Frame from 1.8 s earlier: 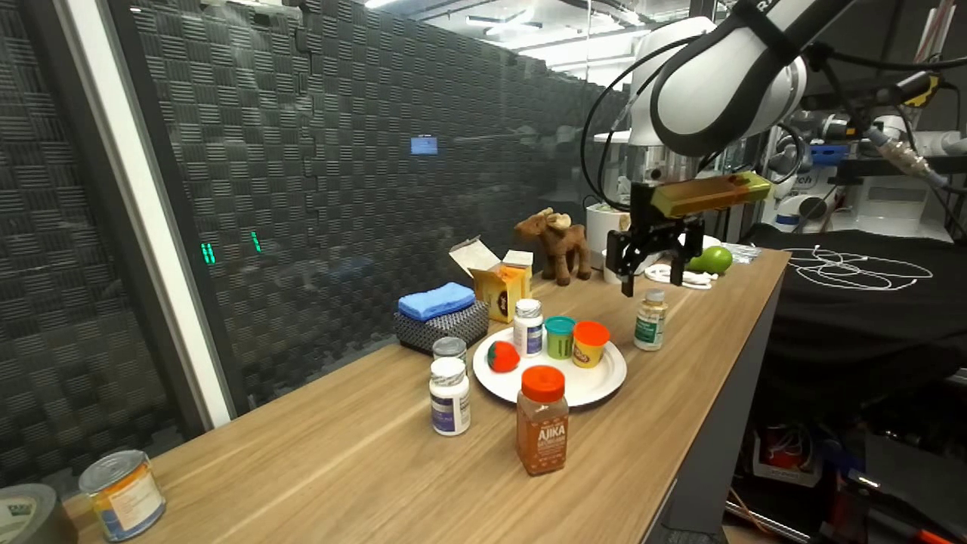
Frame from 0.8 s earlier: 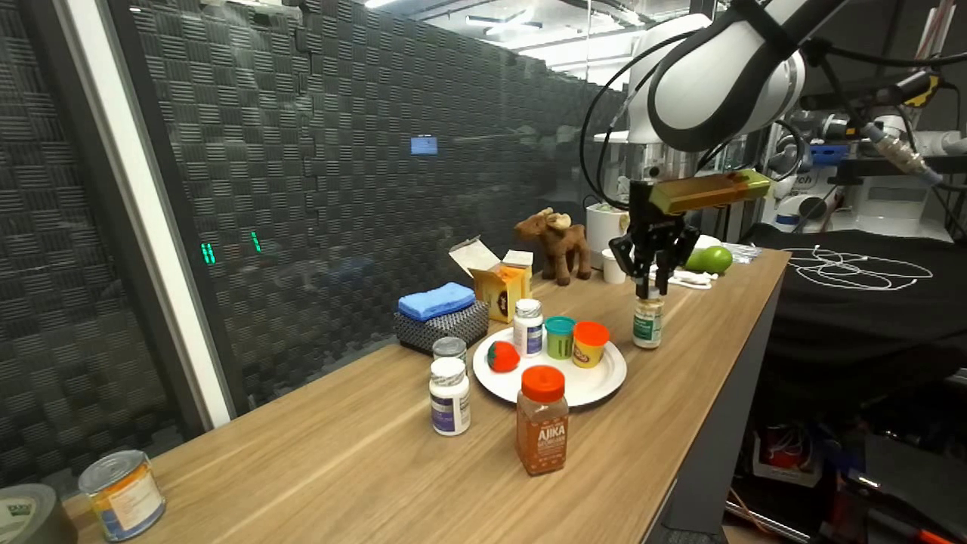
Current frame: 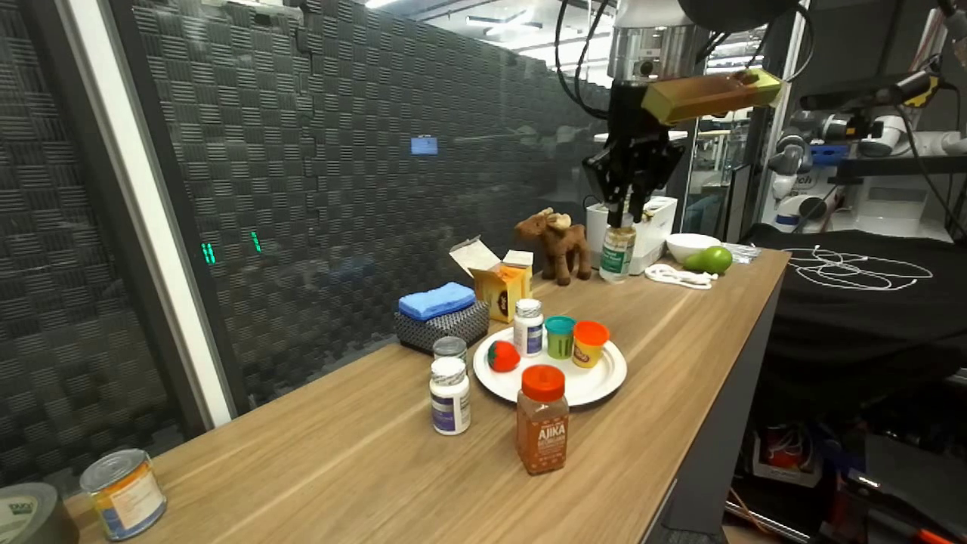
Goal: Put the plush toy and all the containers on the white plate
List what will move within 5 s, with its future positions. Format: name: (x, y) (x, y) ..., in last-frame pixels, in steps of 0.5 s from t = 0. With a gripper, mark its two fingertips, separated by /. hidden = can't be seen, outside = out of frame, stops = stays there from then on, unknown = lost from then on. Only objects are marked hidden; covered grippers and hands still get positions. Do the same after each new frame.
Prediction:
small bottle with green label: (616, 249) (578, 269) (564, 314) (553, 344) (544, 342) stops
gripper: (632, 220)/(616, 225) (594, 237)/(578, 242) (577, 294)/(563, 301) (559, 314)/(545, 320) (548, 311)/(534, 317) (549, 311)/(530, 319) (558, 279)/(513, 295) (555, 280)/(500, 295) (567, 331)/(505, 352) (576, 357)/(511, 379) (573, 373)/(515, 393)

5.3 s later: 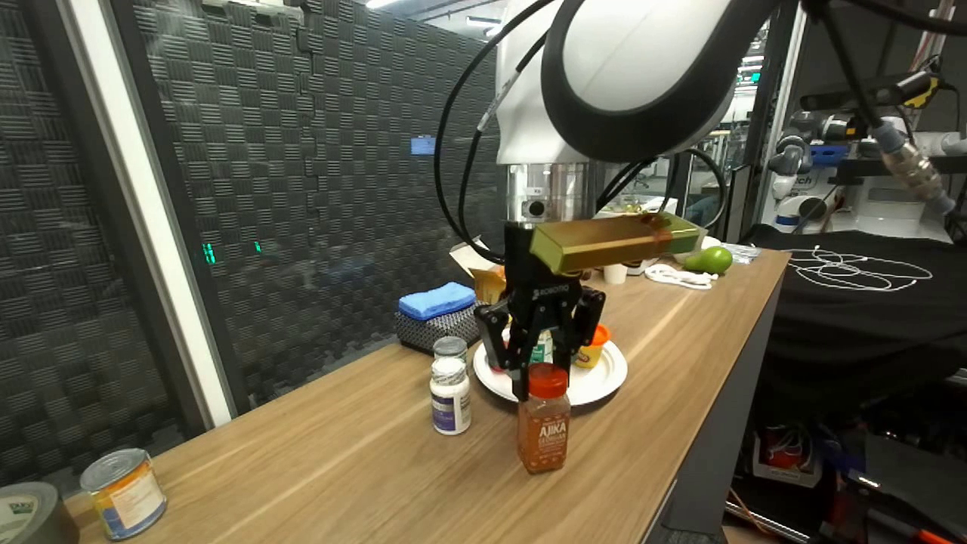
Ajika spice jar with red lid: (544, 419) (548, 377) (553, 342) (561, 342) stops
gripper: (558, 384)/(522, 396) (544, 347)/(508, 354) (571, 320)/(537, 325) (582, 328)/(550, 333) (582, 322)/(551, 327) (587, 305)/(530, 314) (534, 290)/(471, 298) (477, 337)/(404, 356) (468, 348)/(401, 380) (478, 338)/(416, 369) (481, 348)/(440, 369)

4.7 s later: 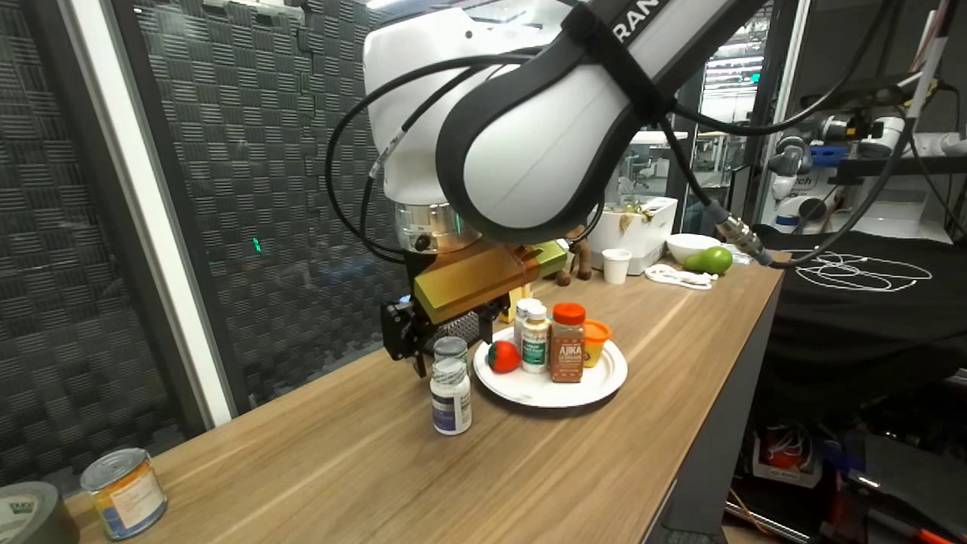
white bottle with purple label: (449, 396) (469, 390) (471, 391) (473, 392) (474, 393) (474, 393) (474, 393) (483, 376) (496, 355) (511, 356) (521, 352)
gripper: (482, 340)/(422, 370) (477, 351)/(446, 367) (464, 358)/(463, 358) (475, 337)/(444, 350) (494, 337)/(430, 359) (496, 355)/(438, 372) (487, 361)/(455, 370) (488, 346)/(456, 354) (514, 328)/(482, 334) (527, 330)/(497, 333) (538, 330)/(509, 332)

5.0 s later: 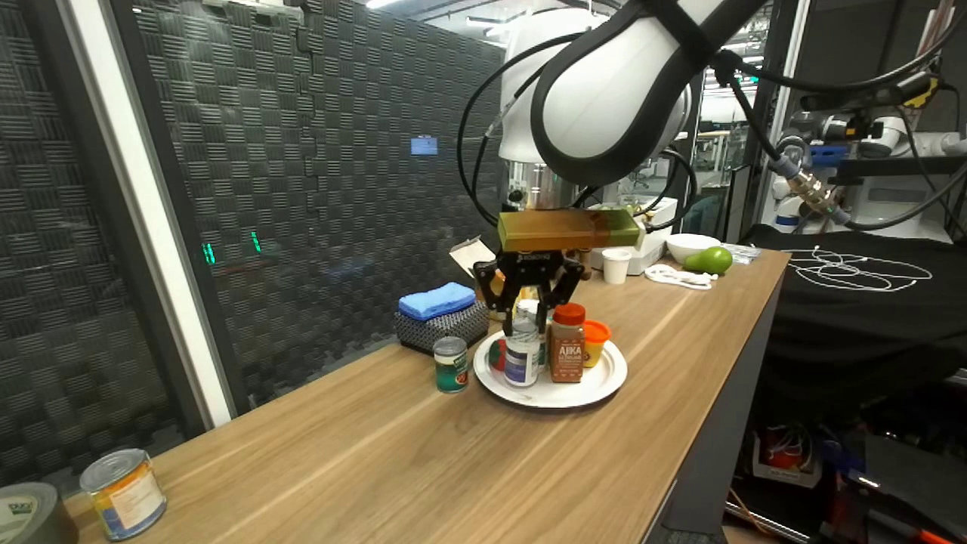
small green tin can: (450, 364) (450, 364) (450, 364) (450, 364) (451, 364) (452, 364) (452, 363) (453, 364) (453, 361) (463, 345) (487, 322)
gripper: (538, 330)/(509, 332) (539, 326)/(491, 331) (504, 298)/(445, 311) (482, 330)/(429, 353) (480, 338)/(433, 362) (469, 354)/(448, 366) (473, 350)/(444, 366) (478, 340)/(432, 366) (462, 351)/(440, 364) (464, 331)/(441, 341) (502, 309)/(476, 317)

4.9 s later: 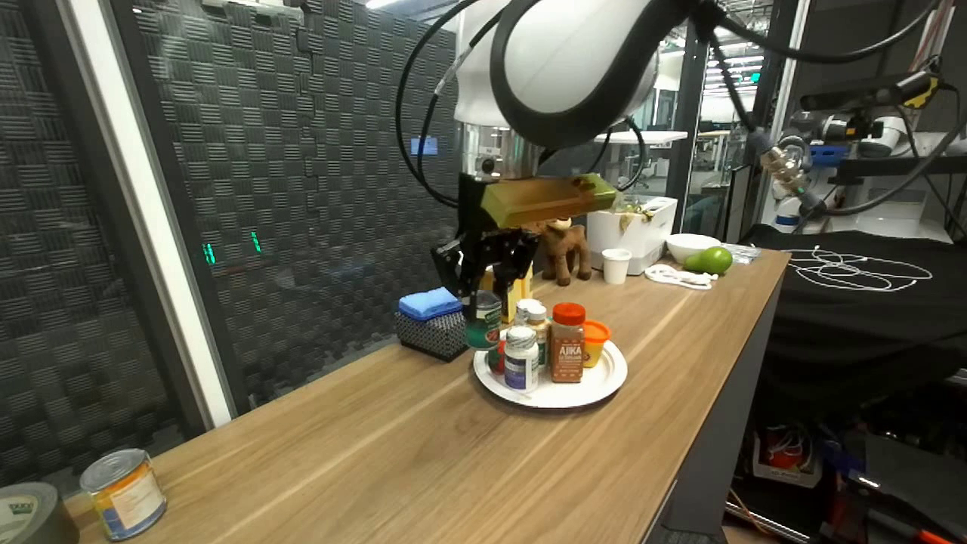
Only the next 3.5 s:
small green tin can: (482, 320) (524, 331) (549, 341) (551, 351) (553, 362) stops
gripper: (494, 309)/(469, 317) (549, 318)/(521, 327) (557, 332)/(528, 339) (567, 350)/(540, 357) (568, 358)/(541, 364) (580, 347)/(535, 355) (608, 291)/(547, 297) unknown

